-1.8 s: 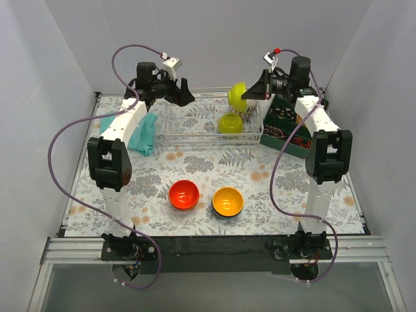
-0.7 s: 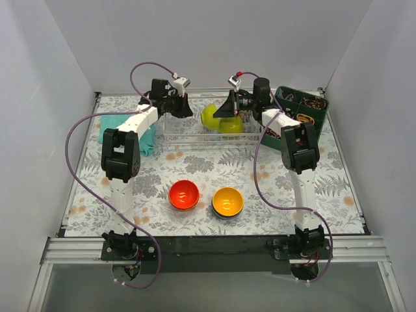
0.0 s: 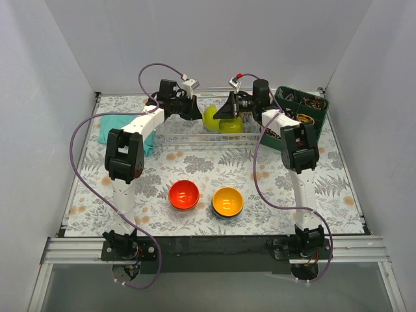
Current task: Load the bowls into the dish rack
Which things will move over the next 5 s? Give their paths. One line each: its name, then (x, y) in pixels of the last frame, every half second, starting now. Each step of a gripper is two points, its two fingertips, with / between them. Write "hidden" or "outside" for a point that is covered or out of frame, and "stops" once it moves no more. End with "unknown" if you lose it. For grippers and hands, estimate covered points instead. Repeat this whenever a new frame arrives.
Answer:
lime green bowl: (211, 117) (215, 114) (220, 111) (220, 108) (219, 107) (218, 107) (218, 106) (217, 106) (216, 111) (218, 119) (223, 121)
lime green bowl: (231, 124) (236, 126) (242, 126) (244, 127) stops
robot's left gripper: (202, 117)/(203, 117) (205, 118)/(206, 119) (212, 117)/(213, 117) (215, 113)/(216, 114) (215, 112)/(216, 113) (214, 111)/(215, 111) (213, 111)/(214, 111) (202, 119)/(203, 119) (190, 104)/(191, 104) (201, 114)/(202, 114) (212, 118)/(213, 118)
robot's right gripper: (213, 117)/(213, 117) (214, 119)/(214, 120) (229, 112)/(231, 112) (226, 110)/(230, 109) (223, 112)/(228, 105) (223, 110)/(226, 103) (220, 113)/(222, 110) (215, 112)/(215, 112) (214, 115)/(214, 115) (219, 114)/(219, 114) (226, 117)/(226, 117)

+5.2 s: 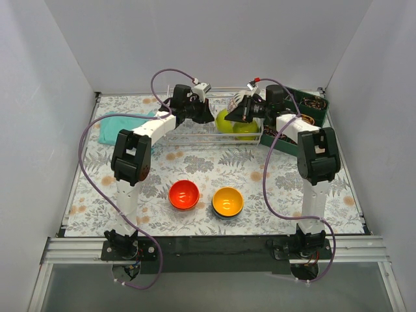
lime green bowl: (226, 122) (233, 124) (240, 125) (243, 125) stops
robot's left gripper: (214, 119)/(215, 119) (222, 119)/(223, 120) (230, 120)/(231, 121) (239, 119)/(240, 120) (243, 117)/(244, 117) (248, 117)/(248, 118) (220, 102)/(230, 107) (166, 140)/(182, 145) (152, 146)/(170, 152) stops
robot's right gripper: (226, 118)/(226, 118) (240, 114)/(243, 114) (265, 111)/(269, 113) (265, 114)/(269, 115) (266, 114)/(270, 115) (267, 116)/(271, 116) (266, 119)/(272, 117) (232, 189)/(232, 179) (233, 213)/(228, 204) (235, 217)/(230, 208) (236, 218)/(234, 215)

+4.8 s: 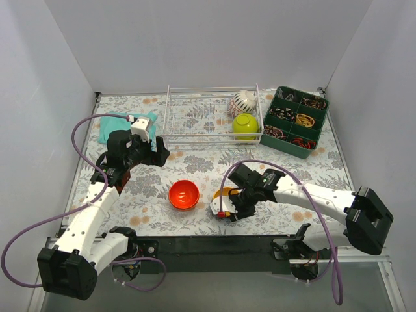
yellow-orange bowl: (228, 201) (227, 197) (221, 170) (210, 126) (202, 93) (201, 97) (201, 99) (203, 98) (202, 99) (203, 102) (206, 105)
robot's left gripper: (150, 147)/(169, 152) (152, 146)/(170, 151) (155, 139)/(173, 144) (157, 102)/(161, 101) (176, 99)/(177, 99) (191, 101)/(192, 102) (194, 104)/(195, 104) (190, 99)/(191, 100) (192, 99)/(193, 99) (191, 99)/(192, 99) (197, 100)/(198, 101)
robot's right gripper: (237, 219)/(233, 212) (235, 215)/(235, 215) (220, 189)/(220, 189) (204, 101)/(204, 101) (201, 92)/(201, 92) (199, 95)/(199, 95) (199, 96)/(199, 96) (204, 96)/(204, 96) (202, 98)/(202, 98) (197, 100)/(199, 100) (202, 102)/(205, 103)

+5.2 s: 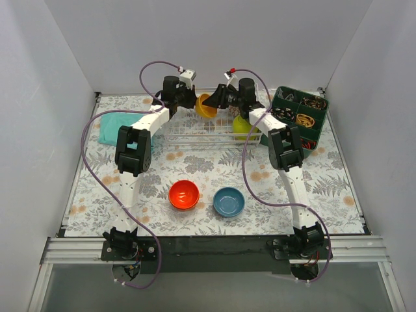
yellow-orange bowl: (206, 106) (210, 109) (211, 112) (208, 114) (205, 114) (204, 113) (213, 101) (199, 104) (197, 104) (199, 101) (206, 99)
robot's left gripper: (198, 100)/(199, 101) (203, 98)/(204, 98) (206, 99)/(207, 99) (204, 99)/(205, 99) (201, 101)/(202, 101) (201, 100)/(202, 101) (182, 89)/(185, 89) (183, 94)/(185, 94) (187, 102)/(188, 102) (191, 108)/(192, 109) (197, 104)/(198, 104)
robot's right gripper: (202, 103)/(206, 103) (208, 93)/(212, 92) (215, 100)/(220, 96) (199, 122)/(203, 114) (199, 128)/(204, 120) (200, 123)/(200, 123) (208, 106)/(208, 106) (194, 103)/(194, 103) (196, 100)/(196, 100) (200, 97)/(200, 97) (203, 96)/(204, 97)

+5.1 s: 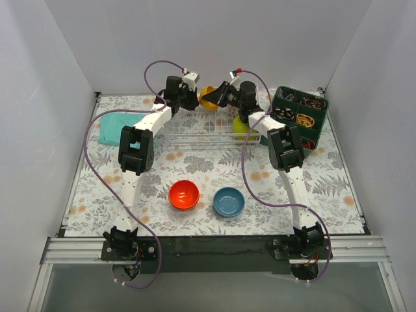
yellow-orange bowl: (208, 98) (208, 98) (202, 104) (192, 110) (197, 112) (205, 114) (217, 117) stops
robot's left gripper: (198, 103)/(199, 104) (198, 103)/(199, 104) (185, 96)/(186, 96) (184, 102)/(185, 103) (186, 105)/(187, 106) (193, 103)/(194, 104) (196, 100)/(197, 100) (197, 106)/(198, 106) (199, 110)/(200, 110) (172, 104)/(185, 112) (144, 123)/(162, 131)
robot's right gripper: (204, 98)/(204, 98) (207, 96)/(207, 96) (200, 100)/(200, 100) (192, 105)/(192, 105) (199, 107)/(199, 107) (212, 108)/(217, 113) (216, 104)/(221, 108) (217, 93)/(223, 93) (249, 86)/(254, 83) (236, 151)/(240, 138) (231, 210)/(227, 198)

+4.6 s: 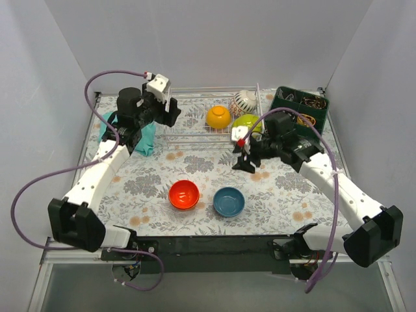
blue bowl: (229, 202) (229, 202) (229, 202) (229, 202) (229, 202) (227, 199) (216, 160) (205, 127) (201, 120) stops
robot's left gripper: (165, 101)/(181, 110) (140, 126)/(159, 134) (129, 133)/(149, 139) (126, 137)/(146, 141) (126, 137)/(147, 141) (127, 136)/(148, 140) (133, 135)/(152, 140) (146, 118)/(156, 121) (172, 108)/(173, 109) (185, 120)/(186, 120) (190, 119)/(191, 120)
robot's right gripper: (232, 167)/(233, 153) (230, 211)/(226, 199) (226, 217)/(222, 204) (228, 220)/(224, 208) (229, 222)/(225, 211) (230, 215)/(229, 212) (222, 192)/(222, 192) (202, 135)/(202, 135) (203, 115)/(203, 115) (198, 120)/(198, 120) (199, 119)/(199, 119)

